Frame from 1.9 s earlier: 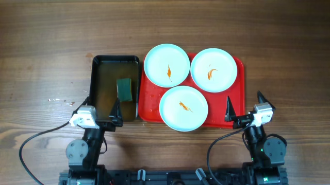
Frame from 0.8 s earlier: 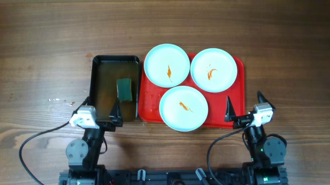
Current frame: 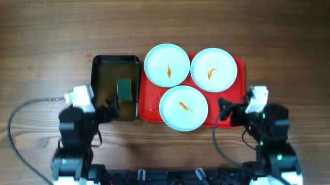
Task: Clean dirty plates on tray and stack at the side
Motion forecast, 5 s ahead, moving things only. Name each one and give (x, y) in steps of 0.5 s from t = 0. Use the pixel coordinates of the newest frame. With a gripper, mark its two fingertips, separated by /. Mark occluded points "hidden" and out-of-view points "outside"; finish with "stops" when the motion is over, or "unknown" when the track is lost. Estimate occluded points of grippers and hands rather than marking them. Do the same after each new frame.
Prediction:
green and yellow sponge: (124, 89) (124, 89) (124, 89) (124, 90) (124, 86) (126, 86) (153, 92) (187, 97) (178, 98) (160, 95) (129, 97)
robot's left gripper: (89, 98)/(115, 94) (99, 87)/(123, 82) (119, 88)/(133, 86) (115, 89)/(129, 88) (124, 88)/(124, 88) (127, 89)/(127, 89) (142, 88)/(142, 88) (191, 99)/(191, 99) (187, 105)/(187, 105) (160, 94)/(161, 94) (119, 100)/(128, 98)
robot's right gripper: (219, 99)/(242, 97) (204, 100)/(223, 101) (205, 103)/(219, 107) (204, 103)/(220, 107) (204, 103)/(220, 107) (204, 105)/(214, 107) (203, 110)/(205, 111) (203, 110)/(205, 111) (201, 110)/(204, 110) (201, 110)/(204, 111) (201, 107)/(202, 108)

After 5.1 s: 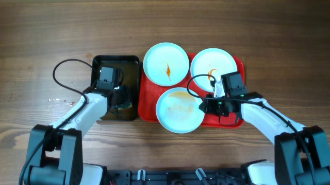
green and yellow sponge: (124, 99) (124, 97) (126, 98) (127, 97) (127, 97) (127, 97) (127, 97) (127, 97) (127, 97) (127, 97) (128, 93)
light blue plate: (180, 110) (179, 107) (195, 97) (186, 95) (199, 76) (246, 77) (279, 91) stops
light blue plate: (213, 70) (213, 70) (213, 70) (213, 70) (213, 70) (213, 70) (213, 70) (213, 70) (211, 81) (199, 97) (194, 101)
robot's left gripper: (114, 99)/(128, 96) (119, 91)/(127, 90) (128, 100)/(129, 100) (123, 99)/(136, 97) (124, 99)/(136, 97) (123, 99)/(136, 97) (124, 99)/(136, 97) (123, 99)/(136, 97) (123, 99)/(136, 97) (123, 99)/(136, 97) (130, 94)/(130, 94)
robot's right gripper: (200, 107)/(203, 108) (202, 108)/(202, 108) (219, 95)/(219, 95) (206, 83)/(206, 83) (220, 71)/(220, 71) (270, 87)/(270, 87) (280, 91)/(286, 99) (230, 83)/(237, 87) (229, 94)/(229, 94) (221, 110)/(222, 110) (216, 109)/(216, 109)

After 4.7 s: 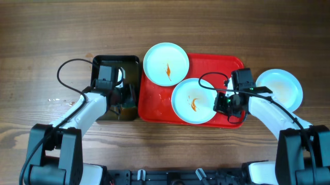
green and yellow sponge: (127, 97) (128, 89) (129, 77) (127, 64) (128, 75) (166, 90) (195, 101) (192, 102) (157, 88) (131, 92) (126, 93)
robot's left gripper: (123, 97)/(136, 95) (129, 92)/(130, 92) (128, 82)/(128, 82) (125, 58)/(125, 58) (125, 74)/(125, 74) (163, 84)/(163, 84) (203, 103)/(203, 103) (191, 98)/(191, 98) (158, 85)/(158, 85) (122, 90)/(129, 89) (117, 89)/(130, 89)

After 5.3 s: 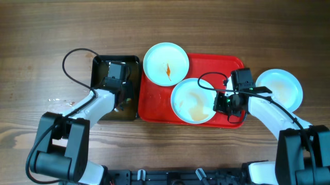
light blue plate: (194, 101) (194, 101) (202, 95) (218, 82) (220, 74) (231, 69) (248, 79) (279, 91) stops
robot's left gripper: (123, 88)/(124, 88) (128, 95)/(128, 95) (122, 95)/(136, 95) (122, 90)/(137, 89) stops
robot's right gripper: (216, 108)/(216, 108) (215, 107)/(217, 108) (224, 94)/(224, 94) (242, 87)/(242, 87) (241, 68)/(242, 68) (246, 70)/(246, 70) (277, 88)/(277, 88) (284, 93)/(288, 100) (246, 58)/(256, 61) (190, 63)/(200, 62) (183, 69)/(187, 69)

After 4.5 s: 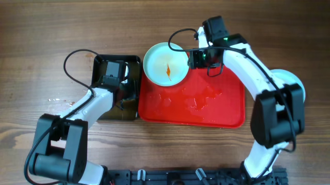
green and yellow sponge: (128, 90) (128, 90) (128, 90) (128, 90) (130, 87) (125, 69) (125, 66) (129, 74) (138, 80) (161, 84) (171, 90)
light blue plate: (166, 64) (165, 66) (165, 70) (170, 85) stops
robot's left gripper: (122, 90)/(137, 90) (122, 91)/(137, 90) (122, 91)/(137, 90) (123, 89)/(137, 89) (130, 90)/(130, 90) (122, 67)/(122, 67) (120, 52)/(121, 52) (124, 67)/(125, 67) (133, 79)/(133, 79) (169, 81)/(169, 81) (178, 88)/(178, 88)
robot's right gripper: (189, 63)/(199, 63) (182, 70)/(186, 70) (186, 72)/(186, 72) (192, 88)/(193, 88) stops

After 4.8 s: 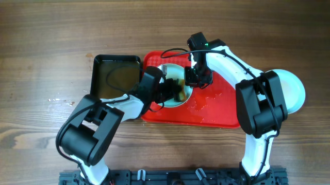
green and yellow sponge: (179, 90) (159, 90) (139, 90) (126, 96) stops
light blue plate: (170, 85) (169, 85) (169, 85) (169, 85) (169, 85) (169, 85) (169, 85) (169, 85) (170, 82) (183, 76) (199, 69)
robot's left gripper: (180, 89)/(180, 89) (167, 86)/(167, 86) (145, 77)/(145, 77) (121, 94)/(129, 94) (121, 99)/(131, 98) (122, 92)/(133, 91) (127, 88)/(128, 88) (127, 104)/(130, 104) (120, 94)/(130, 93) (117, 97)/(130, 95) (117, 96)/(131, 94)
robot's right gripper: (192, 86)/(192, 86) (191, 86)/(191, 86) (191, 86)/(192, 86) (191, 86)/(192, 86) (191, 86)/(192, 86) (191, 86)/(192, 86) (192, 87)/(192, 87) (192, 87)/(192, 87) (190, 84)/(191, 84) (206, 70)/(207, 70) (217, 68)/(217, 68)

